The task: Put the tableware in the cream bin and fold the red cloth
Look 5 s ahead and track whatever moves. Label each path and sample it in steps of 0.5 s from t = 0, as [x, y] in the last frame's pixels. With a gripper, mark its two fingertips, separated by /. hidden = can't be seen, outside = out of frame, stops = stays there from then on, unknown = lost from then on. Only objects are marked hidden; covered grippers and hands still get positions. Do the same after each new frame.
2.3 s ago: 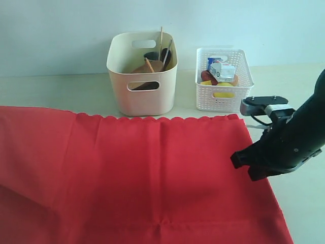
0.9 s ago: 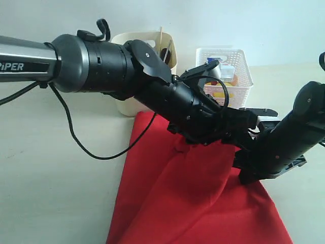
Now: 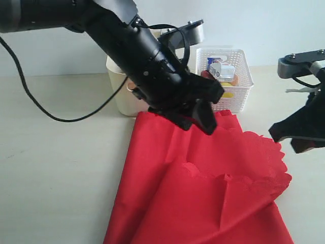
red cloth: [199, 185] [199, 185] [199, 185] [200, 184] [202, 183] [203, 182] [203, 182] [203, 182] [219, 180] [236, 179] [262, 177]
robot's left gripper: [214, 130]/[242, 135] [152, 160]/[180, 170] [162, 175]/[192, 186] [211, 205]/[223, 207] outside [199, 135]/[210, 138] [52, 48]/[64, 48] outside outside stops
robot's right gripper: [301, 147]/[301, 147] [247, 161]/[247, 161] [233, 163]/[233, 163] [221, 150]/[222, 150] [223, 144]/[223, 144] [253, 127]/[268, 125] [251, 175]/[282, 177] [258, 189]/[291, 191] [239, 191]/[265, 195] [271, 193]/[272, 193] outside

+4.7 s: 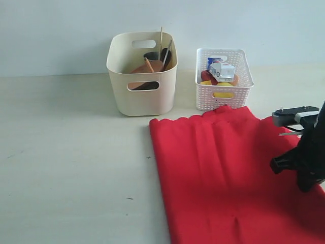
red cloth: [242, 178] [275, 176] [286, 163] [297, 150] [308, 137] [302, 124] [296, 112] [293, 104] stops
robot's right gripper: [302, 188]/[303, 188] outside outside outside outside outside outside outside outside outside outside

